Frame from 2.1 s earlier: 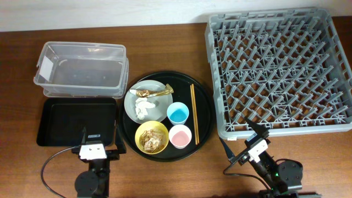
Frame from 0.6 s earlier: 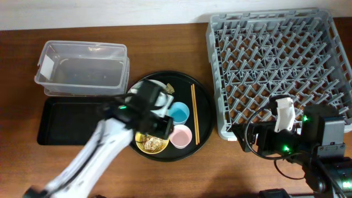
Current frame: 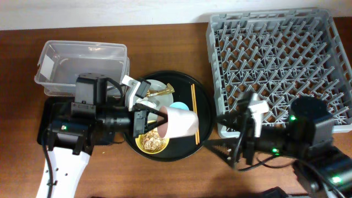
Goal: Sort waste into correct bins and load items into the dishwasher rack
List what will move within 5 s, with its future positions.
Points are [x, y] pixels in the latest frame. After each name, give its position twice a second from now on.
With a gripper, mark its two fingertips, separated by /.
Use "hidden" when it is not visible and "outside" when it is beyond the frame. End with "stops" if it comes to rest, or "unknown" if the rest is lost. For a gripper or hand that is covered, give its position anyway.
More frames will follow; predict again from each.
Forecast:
pink cup: [178, 122] [196, 116] [253, 109] [245, 111] hidden hidden hidden hidden [241, 111] stops
blue cup: [178, 113] [178, 113] [178, 113] [178, 113] [174, 112] [168, 110] [162, 112] [195, 112] [256, 109] [273, 102] [269, 94]
robot's left gripper: [170, 118]/[170, 118] [172, 125]/[172, 125] [141, 119]/[163, 123] [139, 121]/[162, 124] [138, 124]/[161, 127] [169, 112]/[171, 112] [150, 112]/[150, 112] [158, 114]/[158, 114] [151, 115]/[160, 118] [144, 117]/[159, 119] [141, 119]/[160, 121]
robot's right gripper: [204, 143]/[214, 120] [177, 142]/[180, 124] [242, 116]/[258, 118] [235, 120]/[249, 120] [232, 114]/[253, 116] [212, 124]/[236, 121] [169, 131]/[183, 106] [172, 126]/[177, 98] [218, 110]/[231, 104] [263, 93]/[280, 101] [244, 100]/[271, 101]

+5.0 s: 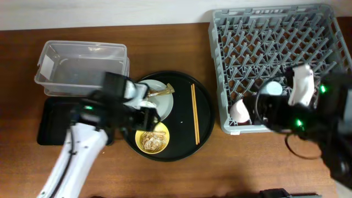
yellow bowl: [152, 137] [135, 123] [119, 109] [107, 103] [128, 118] [162, 135] stops
food scraps: [152, 140] [133, 133] [113, 126] [100, 123] stops
crumpled white napkin: [144, 108] [146, 106] [147, 104] [149, 103] [149, 103] [149, 103] hidden hidden hidden [97, 73] [97, 73]
gold wrapper: [153, 92] [155, 90] [157, 88] [158, 87] [158, 87] [158, 87] hidden [158, 87] [158, 88] [144, 89] [104, 75]
robot's left gripper: [136, 116]/[157, 118] [170, 134]/[170, 134] [110, 110]/[110, 110] [104, 97]/[104, 97] [104, 106]/[104, 106] [179, 139]/[179, 139] [152, 93]/[169, 95] [133, 75]/[133, 75] [139, 70]/[159, 75] [155, 96]/[155, 96] [99, 68]/[127, 67]
robot's right gripper: [245, 96]/[272, 98] [239, 105]/[265, 109] [239, 105]/[265, 109] [239, 105]/[265, 109] [239, 107]/[265, 110] [239, 107]/[265, 111] [240, 107]/[266, 111] stops

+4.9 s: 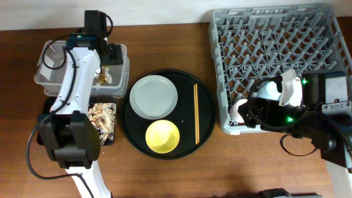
yellow bowl: [162, 136] [162, 136] [162, 136] [162, 136] [162, 136] [162, 136] [185, 118] [216, 92] [241, 73] stops
gold wrapper: [102, 76] [113, 74] stops
grey plate: [153, 97] [153, 97] [153, 97] [153, 97] [153, 97] [153, 97] [153, 97] [153, 97] [153, 97] [153, 97] [168, 104]
wooden chopstick: [197, 113] [197, 113] [197, 113] [197, 113] [197, 113] [197, 113] [197, 113] [197, 113] [197, 113] [197, 113] [200, 126]
wooden chopstick: [195, 114] [195, 114] [195, 114] [195, 114] [195, 114] [195, 114] [195, 114] [195, 114] [195, 114] [195, 114] [198, 126]
robot's left gripper: [91, 61]/[118, 59] [76, 96]/[118, 101] [69, 118]/[110, 124] [109, 123]/[138, 133] stops
robot's right gripper: [239, 109]/[266, 113] [237, 108]/[266, 112] [228, 102]/[255, 108] [225, 102]/[251, 109] [221, 90]/[245, 96] [165, 139]/[184, 135] [232, 89]/[232, 89] [276, 54]/[276, 54] [233, 83]/[254, 75] [166, 104]/[178, 99] [169, 116]/[180, 116]

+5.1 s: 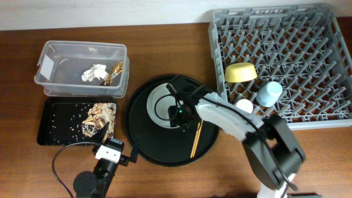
grey plate: [171, 106] [199, 85] [247, 52] [265, 63] [264, 69] stops
wooden chopstick: [201, 128] [201, 128] [201, 128] [201, 128] [203, 124] [219, 94] [236, 64] [227, 82] stops
wooden chopstick: [198, 128] [198, 128] [198, 128] [198, 128] [197, 128] [192, 127] [187, 125] [189, 117] [195, 104] [212, 94] [227, 85]
robot's right gripper: [170, 121]/[183, 120] [185, 119]/[187, 120] [297, 62]/[297, 62] [287, 57]/[296, 56] [193, 106]/[209, 101] [201, 137]/[201, 137] [238, 79]/[238, 79] [178, 124]/[192, 124] [205, 90]/[205, 90] [229, 79]/[245, 76] [252, 137]/[287, 110]

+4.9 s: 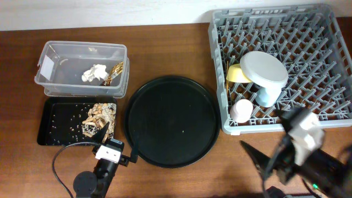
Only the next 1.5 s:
robot's right gripper: [240, 140]/[271, 112] [233, 127]/[260, 115] stops

